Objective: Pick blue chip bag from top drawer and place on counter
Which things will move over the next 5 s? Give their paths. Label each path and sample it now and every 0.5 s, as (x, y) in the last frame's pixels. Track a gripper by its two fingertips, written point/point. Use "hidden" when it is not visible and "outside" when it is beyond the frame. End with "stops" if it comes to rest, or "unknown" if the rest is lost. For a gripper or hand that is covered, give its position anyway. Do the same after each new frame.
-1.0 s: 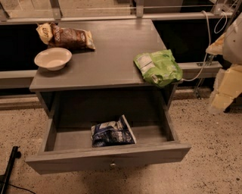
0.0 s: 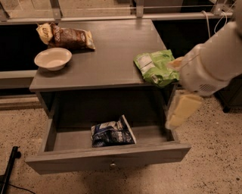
robot gripper: (169, 127)/(168, 65) (159, 131)/(155, 73) (144, 141)/(133, 88) (127, 147)/(120, 117) (116, 149)/(111, 127) (110, 149)/(104, 127) (109, 145)/(104, 123) (112, 139)/(106, 118) (115, 130)/(110, 110) (115, 134)/(111, 115) (113, 140)/(110, 127)

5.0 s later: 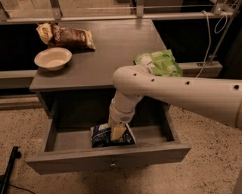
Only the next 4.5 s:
blue chip bag: (113, 135) (110, 134) (109, 116) (108, 89) (111, 72) (114, 64) (115, 65) stops
robot gripper: (113, 140)/(110, 127) (109, 134)/(107, 128) (108, 112)/(107, 108) (108, 82)/(106, 78) (112, 64)/(111, 60) (115, 57)/(116, 53) (114, 59)/(115, 55) (114, 62)/(118, 52) (114, 67)/(127, 37) (114, 61)/(130, 23)

